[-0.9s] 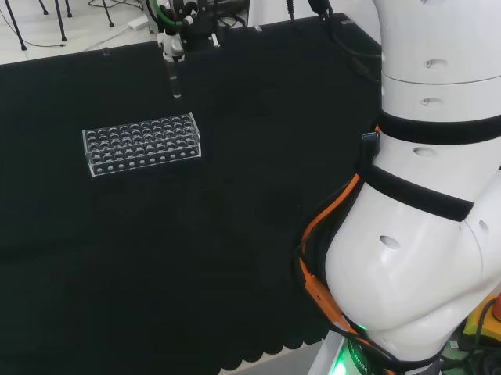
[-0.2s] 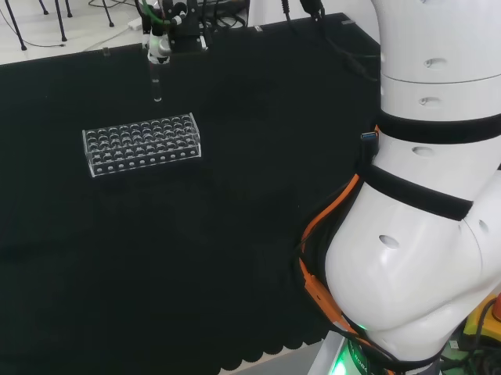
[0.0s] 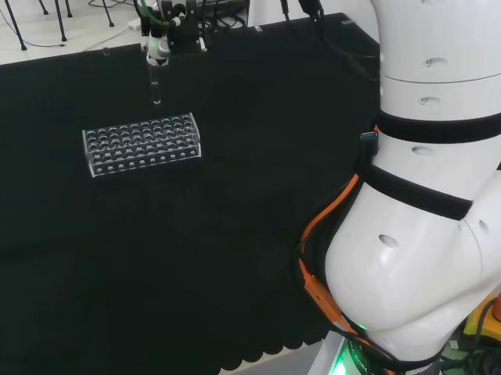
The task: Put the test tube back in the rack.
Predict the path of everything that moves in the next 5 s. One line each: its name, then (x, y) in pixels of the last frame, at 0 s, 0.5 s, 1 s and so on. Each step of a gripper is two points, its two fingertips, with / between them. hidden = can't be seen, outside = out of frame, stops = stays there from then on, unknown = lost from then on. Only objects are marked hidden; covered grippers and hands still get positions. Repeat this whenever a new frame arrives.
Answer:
clear test tube: (154, 80) (154, 86) (152, 93) (147, 99) (148, 104) (151, 107) (154, 110) (155, 113) (155, 116) (153, 118) (155, 122)
robot gripper: (157, 65)/(151, 59) (157, 70)/(151, 64) (155, 76)/(149, 70) (150, 84)/(144, 77) (151, 88)/(145, 82) (153, 92)/(147, 85) (155, 94)/(149, 88) (158, 96)/(151, 90) (158, 100)/(151, 94) (153, 102)/(147, 96) (155, 108)/(149, 102)

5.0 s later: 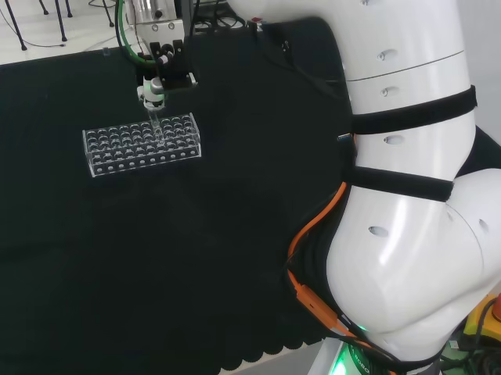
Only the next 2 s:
clear test tube: (155, 122) (156, 123) (158, 125) (158, 133) (160, 138)
robot gripper: (155, 108)/(149, 102) (156, 109)/(149, 103) (158, 109)/(152, 103) (158, 118)/(152, 112) (160, 123)/(153, 116)

